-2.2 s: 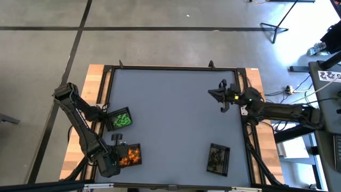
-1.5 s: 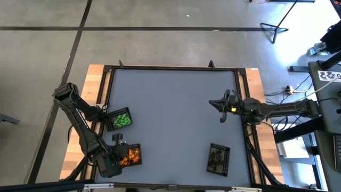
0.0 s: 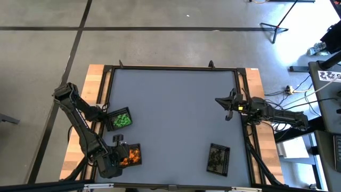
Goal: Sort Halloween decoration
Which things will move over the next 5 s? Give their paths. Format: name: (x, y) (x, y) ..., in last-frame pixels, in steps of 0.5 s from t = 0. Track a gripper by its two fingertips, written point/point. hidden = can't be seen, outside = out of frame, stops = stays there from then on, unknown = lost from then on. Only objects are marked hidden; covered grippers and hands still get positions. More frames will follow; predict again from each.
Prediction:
robot's left gripper: (128, 156)/(128, 156) (128, 156)/(128, 156) (128, 157)/(128, 157) (128, 157)/(128, 157) (127, 158)/(127, 158) (128, 155)/(126, 162) (129, 155)/(127, 163) (129, 162)/(128, 165) (129, 163)/(129, 163) (131, 152)/(131, 152) (137, 122)/(137, 122)

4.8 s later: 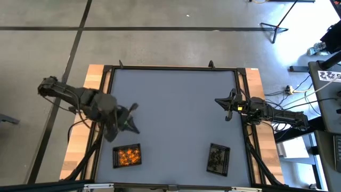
robot's left gripper: (139, 136)/(139, 136) (124, 108)/(124, 108) (127, 108)/(127, 108) (133, 105)/(133, 105) stops

